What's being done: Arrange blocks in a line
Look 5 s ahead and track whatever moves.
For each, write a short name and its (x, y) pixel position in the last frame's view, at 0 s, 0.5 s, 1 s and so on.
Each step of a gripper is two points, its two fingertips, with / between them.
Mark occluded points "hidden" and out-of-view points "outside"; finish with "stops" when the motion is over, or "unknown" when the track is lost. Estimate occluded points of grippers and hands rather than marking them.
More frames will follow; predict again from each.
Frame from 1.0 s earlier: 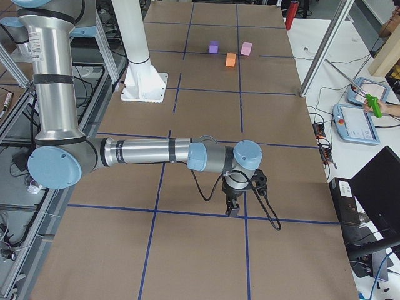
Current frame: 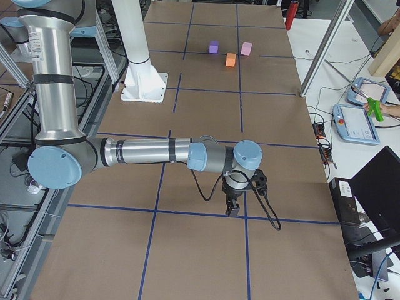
orange block: (231, 60) (231, 60) (231, 60) (231, 60) (231, 60) (231, 60) (232, 59) (233, 58) (234, 54) (233, 42) (233, 29)
left gripper: outside (233, 19)/(234, 16) (230, 38)/(231, 34) (229, 51)/(230, 47) (230, 56)/(231, 52) (232, 61)/(232, 56) (232, 60)/(233, 56) (232, 59)/(233, 55) (232, 56)/(234, 52) (232, 43)/(233, 39) (231, 30)/(232, 26)

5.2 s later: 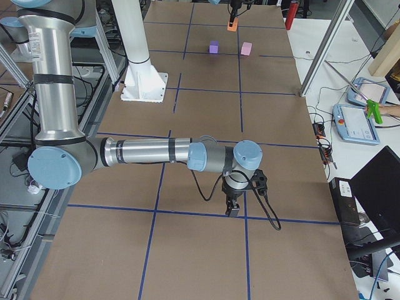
orange block: (233, 24) (231, 31) (230, 38) (229, 43) (229, 45) stops
left gripper: (231, 26)/(232, 22) (230, 33)/(231, 29) (229, 40)/(230, 36) (229, 44)/(230, 40) (228, 46)/(230, 42) (228, 47)/(229, 44) (228, 47)/(229, 43) (228, 47)/(229, 43) outside outside outside

